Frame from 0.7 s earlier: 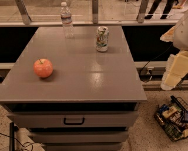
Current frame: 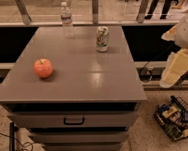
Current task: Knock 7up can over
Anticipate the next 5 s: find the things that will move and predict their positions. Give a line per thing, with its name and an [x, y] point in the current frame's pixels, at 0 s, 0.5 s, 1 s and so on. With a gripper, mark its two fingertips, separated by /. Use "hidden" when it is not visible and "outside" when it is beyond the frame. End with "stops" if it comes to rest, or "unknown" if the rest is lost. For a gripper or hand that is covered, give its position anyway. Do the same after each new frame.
robot gripper: [163, 86]/[162, 37] [157, 76]/[164, 38] [150, 65]/[166, 39] [144, 56]/[165, 38] [141, 54]/[162, 37] [136, 52]/[157, 35] [126, 49]/[148, 31] [115, 45]/[137, 28] [105, 42]/[126, 28] [97, 42]/[119, 29] [91, 43]/[113, 30]

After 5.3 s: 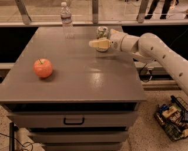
white and green 7up can: [102, 39] [102, 39] [103, 34] [105, 26] [107, 19] [108, 18] [110, 18] [106, 26] [101, 35] [98, 41] [95, 47]
robot gripper: [90, 44]/[111, 31] [91, 42]/[106, 33] [92, 37]/[106, 28] [95, 31]/[107, 20] [97, 24]/[108, 12] [102, 28]/[107, 12] [107, 31]/[106, 12] [107, 39]/[101, 21] [104, 46]/[94, 29] [102, 52]/[91, 36] [99, 58]/[88, 43]

